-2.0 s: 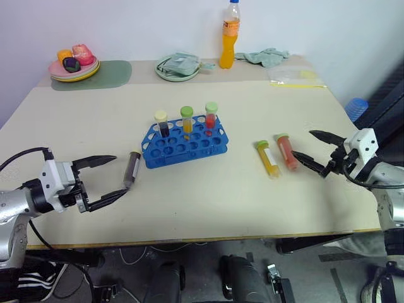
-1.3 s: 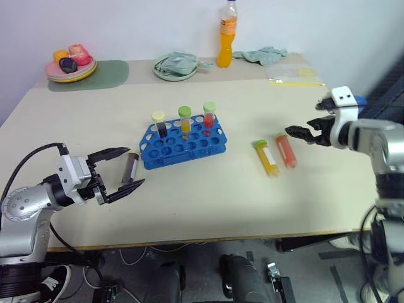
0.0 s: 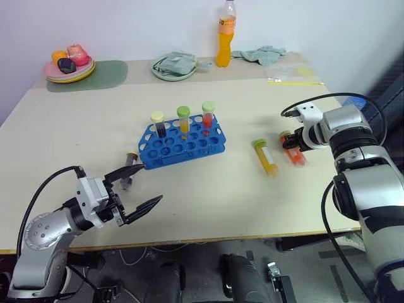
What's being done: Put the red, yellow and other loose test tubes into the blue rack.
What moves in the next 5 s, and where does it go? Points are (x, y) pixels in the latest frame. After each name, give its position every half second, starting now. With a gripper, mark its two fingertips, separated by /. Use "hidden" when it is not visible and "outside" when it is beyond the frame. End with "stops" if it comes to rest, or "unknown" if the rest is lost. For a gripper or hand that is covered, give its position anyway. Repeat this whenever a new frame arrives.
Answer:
red test tube with light green cap: (293, 149) (263, 90) (211, 117) (213, 122) (208, 126) (212, 134) stops
left gripper: (145, 165)/(163, 196) (140, 153)/(156, 183) (134, 146)/(150, 175) (135, 148)/(151, 177) (132, 149)/(148, 179) (133, 151)/(149, 181) (136, 145)/(152, 175) (144, 147)/(160, 177) (145, 153)/(162, 182) (145, 157)/(162, 186) (145, 153)/(162, 182)
right gripper: (283, 146)/(287, 138) (253, 82)/(271, 80) (201, 111)/(217, 107) (205, 116)/(218, 113) (199, 120)/(213, 117) (203, 118)/(225, 107) (247, 132)/(270, 122) (250, 151)/(274, 137) (247, 157)/(267, 142) (258, 157)/(259, 148) (256, 154)/(259, 146)

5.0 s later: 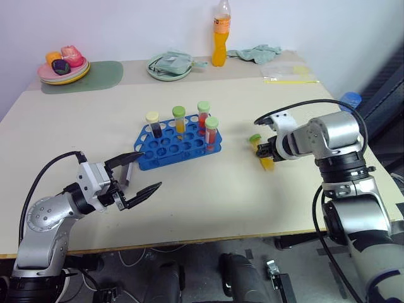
yellow test tube with green cap: (262, 153) (242, 82) (181, 114) (179, 131) (181, 132) (189, 139) (188, 139) (188, 139) (188, 139) (191, 139) (192, 139)
dark brown test tube with cream cap: (126, 171) (126, 171) (126, 171) (126, 171) (126, 171) (126, 171) (126, 171) (126, 171) (127, 171) (127, 168) (117, 151)
left gripper: (145, 153)/(162, 182) (143, 149)/(161, 179) (138, 144)/(155, 174) (133, 149)/(150, 178) (130, 150)/(148, 179) (129, 150)/(146, 178) (131, 153)/(140, 172) (132, 156)/(134, 167) (131, 161)/(130, 166) (132, 162)/(133, 168) (119, 147)/(123, 152)
right gripper: (256, 154)/(259, 146) (232, 81)/(251, 78) (173, 114)/(188, 108) (172, 131)/(183, 125) (172, 132)/(185, 124) (175, 140)/(196, 124) (189, 154)/(205, 130) (203, 168)/(214, 136) (212, 176)/(220, 140) (210, 177)/(218, 141) (211, 179)/(219, 144)

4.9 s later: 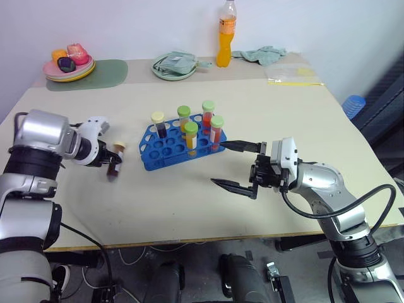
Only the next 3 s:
dark brown test tube with cream cap: (116, 162) (121, 110) (155, 129) (169, 137) (167, 141) stops
left gripper: (120, 157)/(121, 162) (114, 111)/(129, 115) (149, 126)/(162, 132) (164, 135)/(176, 141) (151, 137)/(170, 150) (138, 145)/(152, 169) (133, 147)/(146, 176)
right gripper: (210, 179)/(218, 143) (213, 179)/(222, 145) (217, 171)/(228, 138) (217, 166)/(230, 133) (223, 166)/(236, 134) (241, 172)/(251, 141) (258, 171)/(269, 141)

